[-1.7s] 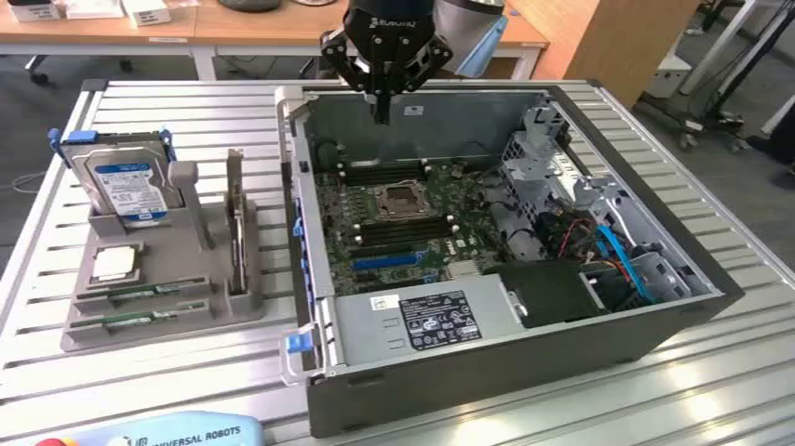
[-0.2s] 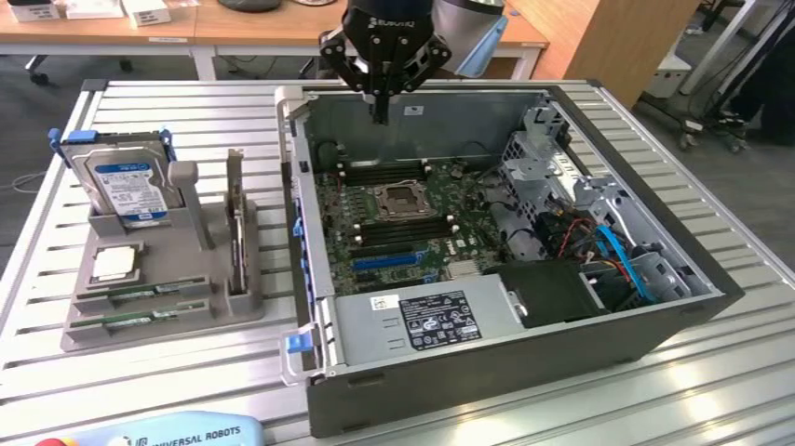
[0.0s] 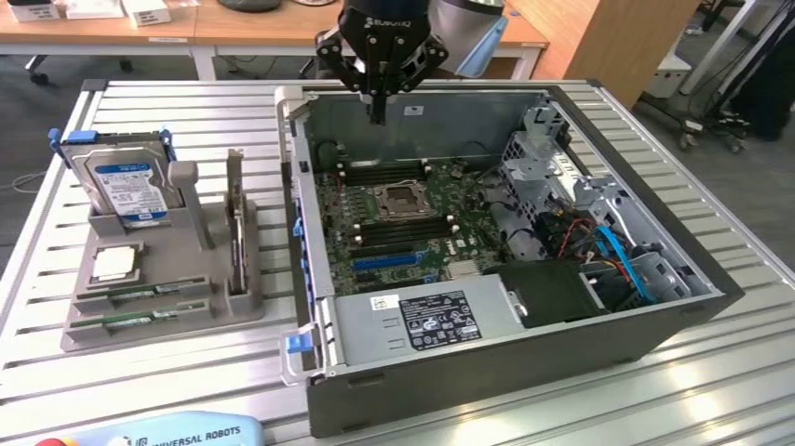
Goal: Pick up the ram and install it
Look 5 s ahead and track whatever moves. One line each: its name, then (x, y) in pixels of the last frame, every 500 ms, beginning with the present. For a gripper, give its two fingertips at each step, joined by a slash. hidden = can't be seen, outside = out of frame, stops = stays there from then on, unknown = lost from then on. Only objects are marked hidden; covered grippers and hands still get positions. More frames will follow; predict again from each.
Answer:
black two-finger gripper: (374, 123)/(381, 123) (361, 124)/(368, 124) (345, 124)/(352, 124) (327, 125)/(334, 125) (308, 127)/(316, 127) (289, 128)/(297, 128) (271, 129)/(279, 129) (254, 130)/(261, 130) (236, 132)/(244, 132) (218, 133)/(226, 133) (200, 134)/(209, 134)

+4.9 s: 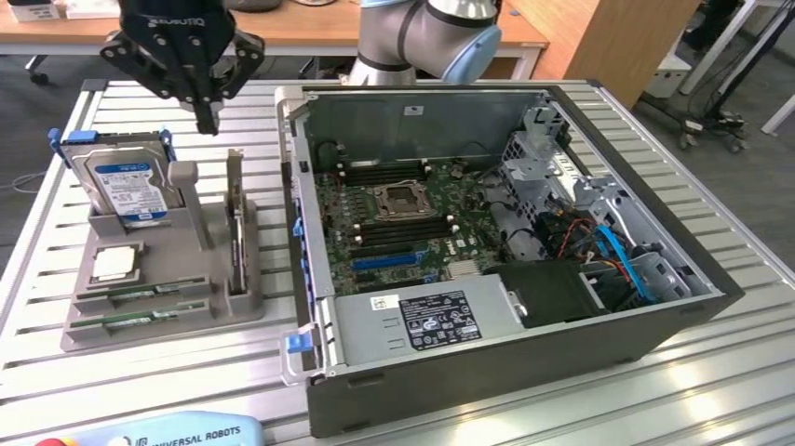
black two-finger gripper: (204, 134)/(212, 134) (185, 135)/(193, 135) (165, 137)/(174, 136) (149, 138)/(157, 137) (134, 139)/(142, 138) (119, 140)/(128, 139) (107, 141)/(116, 140) (105, 145)/(114, 144) (102, 153)/(111, 151) (99, 160)/(108, 158) (98, 164)/(106, 162)

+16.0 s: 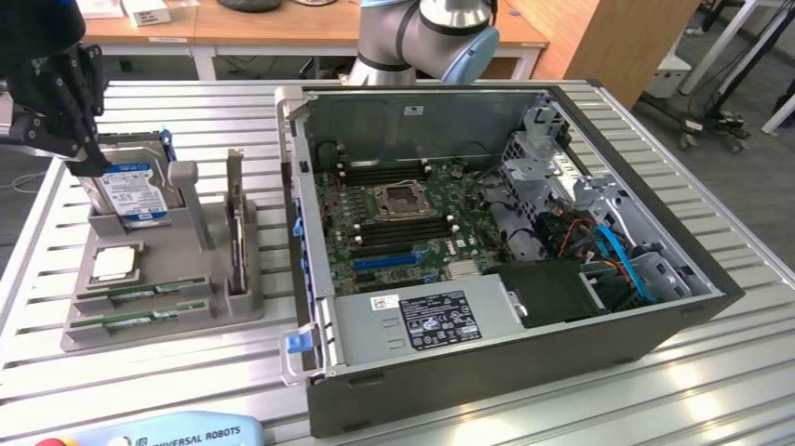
black two-finger gripper: (92, 175)/(97, 168) (91, 175)/(97, 168) (91, 175)/(97, 168) (91, 175)/(97, 168) (91, 175)/(97, 168) (91, 175)/(97, 168) (91, 180)/(99, 169) (91, 185)/(101, 170) (91, 190)/(103, 171) (91, 195)/(104, 172) (93, 199)/(107, 177)

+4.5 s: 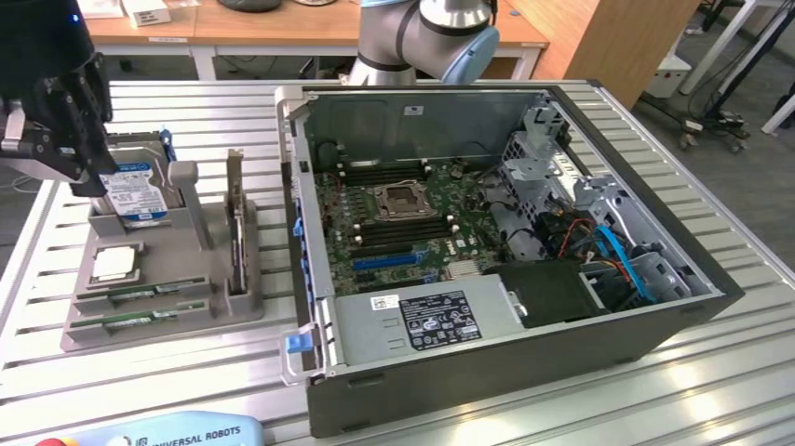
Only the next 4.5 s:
black two-finger gripper: (91, 195)/(104, 172) (93, 199)/(107, 177) (96, 204)/(110, 182) (99, 209)/(112, 187) (102, 213)/(115, 190) (104, 217)/(117, 194) (106, 220)/(119, 198) (108, 223)/(121, 201) (110, 227)/(122, 204) (112, 230)/(125, 208)

